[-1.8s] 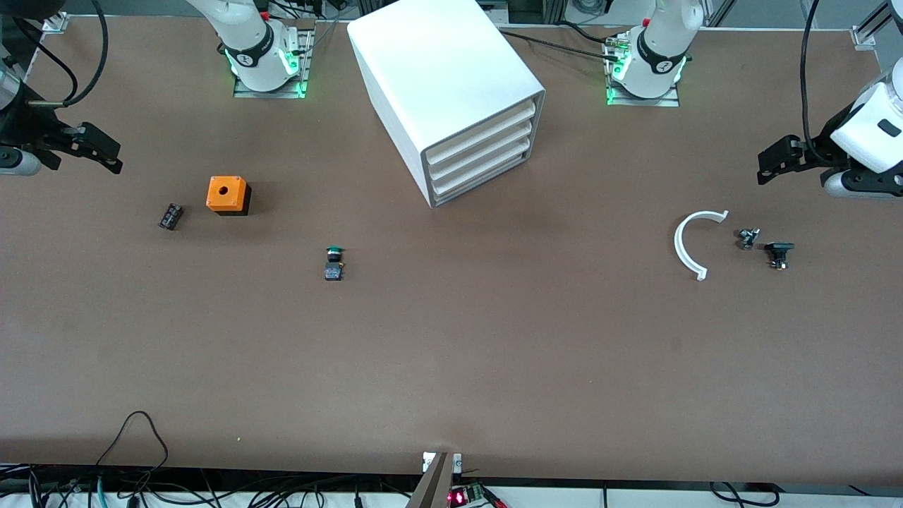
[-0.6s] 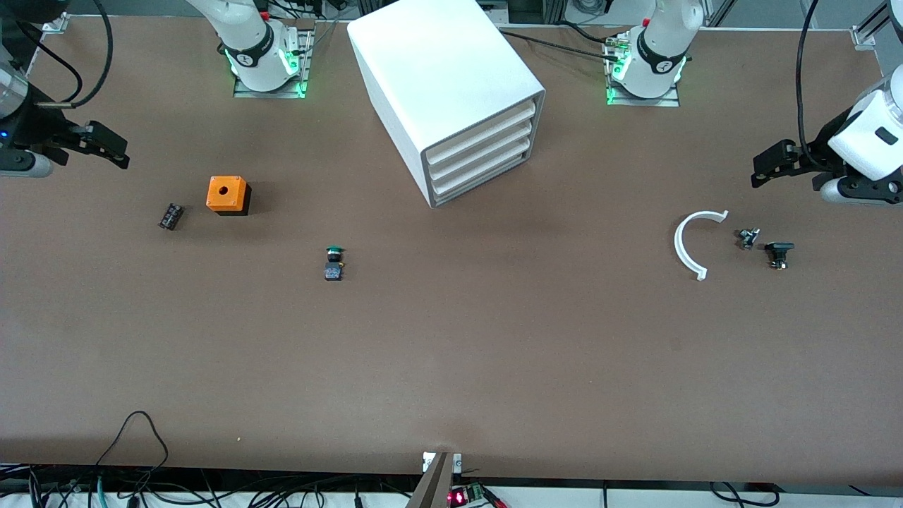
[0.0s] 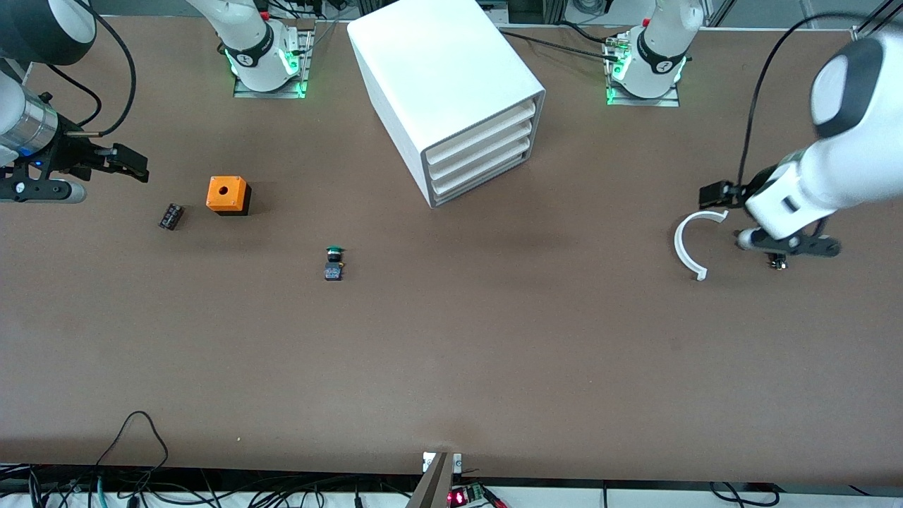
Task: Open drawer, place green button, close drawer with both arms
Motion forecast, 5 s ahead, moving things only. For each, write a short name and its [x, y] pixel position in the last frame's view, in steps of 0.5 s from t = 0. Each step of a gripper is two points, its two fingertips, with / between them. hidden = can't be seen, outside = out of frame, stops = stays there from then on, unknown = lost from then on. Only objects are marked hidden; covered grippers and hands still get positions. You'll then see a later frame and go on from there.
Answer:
white drawer: [456, 140] [456, 140] [456, 140] [456, 140] [456, 140] [483, 171] [497, 190] [505, 200] stops
robot's left gripper: [701, 205]/[750, 211] [611, 216]/[643, 220] [520, 192]/[543, 190] [486, 165]/[510, 168] [477, 153]/[494, 158] [511, 198]/[518, 200] [538, 236]/[549, 238] [611, 269]/[631, 272] [723, 237]/[757, 248] [757, 203]/[810, 202] [757, 206]/[810, 202]
robot's right gripper: [91, 176]/[144, 178] [88, 178]/[141, 179] [132, 203]/[180, 202] [191, 240]/[236, 234] [250, 255]/[291, 249] [301, 266]/[340, 262] [306, 267]/[343, 263] [312, 260]/[348, 256] [320, 258]/[353, 254] [320, 260]/[349, 257] [327, 262]/[342, 260]

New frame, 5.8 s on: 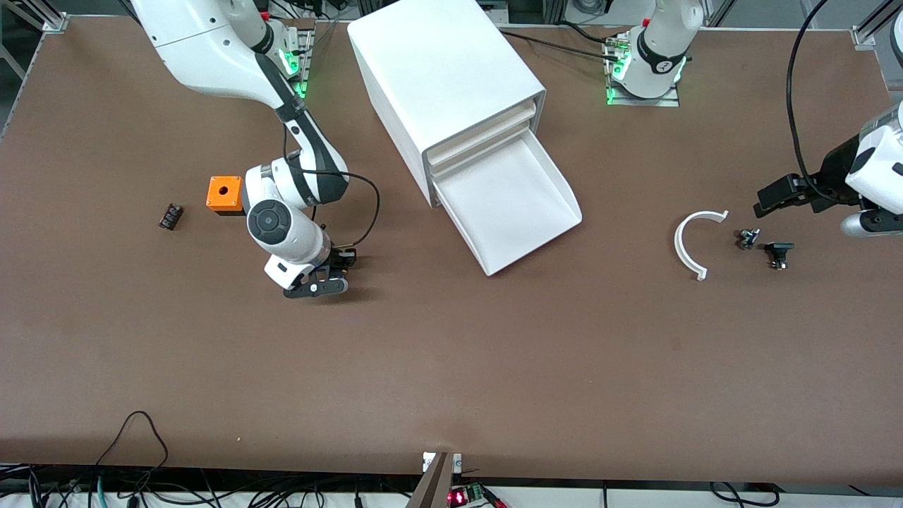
green push button: [333, 268] [334, 285] [371, 283] [447, 254] [498, 219] [498, 190] [501, 195] stops
robot's left gripper: [758, 212]/[810, 208] [757, 212]/[810, 207] [758, 212]/[810, 207] [758, 212]/[811, 207] [757, 215]/[809, 209] [759, 216]/[810, 210] [759, 216]/[811, 210] [759, 216]/[811, 210] [759, 217]/[811, 211] [765, 221]/[816, 214] [733, 237]/[781, 227]
robot's right gripper: [330, 268]/[342, 267] [327, 282]/[342, 279] [356, 281]/[371, 274] [434, 255]/[447, 243] [489, 225]/[497, 211] [493, 197]/[494, 183] [498, 203]/[496, 190] [501, 206]/[497, 194] [502, 203]/[497, 191] [511, 212]/[503, 178] [443, 260]/[466, 222]

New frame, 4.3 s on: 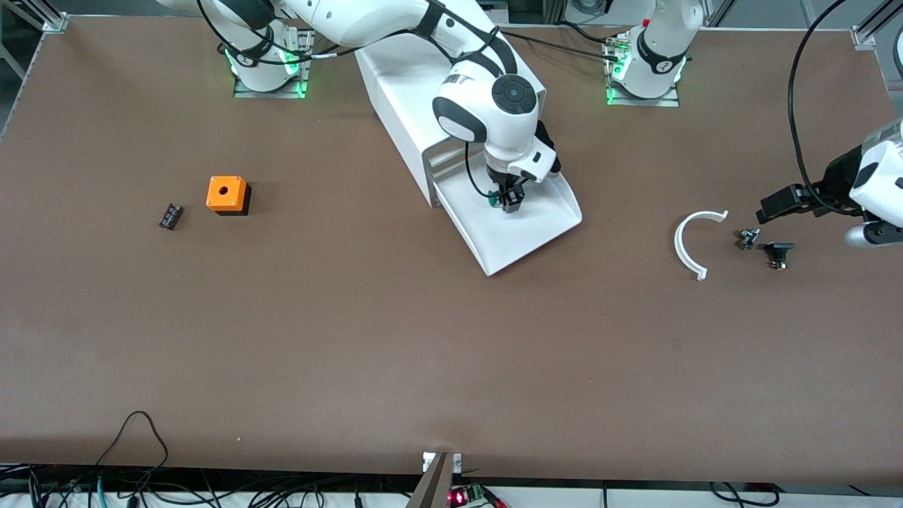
green push button: [506, 195] [506, 195] [506, 195] [506, 195] [506, 195] [491, 173] hidden hidden hidden hidden hidden
white drawer: [505, 200] [505, 200] [505, 200] [505, 200] [505, 200] [488, 179] [461, 146] [456, 140] stops
robot's left gripper: [761, 219]/[812, 212] [761, 223]/[811, 216] [646, 265]/[685, 250] [568, 275]/[598, 255] [543, 254]/[573, 237] [526, 233]/[558, 218] [489, 186]/[524, 179] [481, 173]/[516, 167] [532, 231]/[568, 220] [654, 232]/[700, 229] [750, 176]/[805, 177]
robot's right gripper: [506, 208]/[497, 183] [481, 236]/[493, 197] [332, 293]/[378, 266] [183, 269]/[238, 274] [86, 245]/[137, 261] [66, 218]/[123, 227] [58, 216]/[115, 222] [51, 210]/[107, 215] [54, 207]/[110, 211] [60, 195]/[114, 199] [56, 183]/[111, 186]

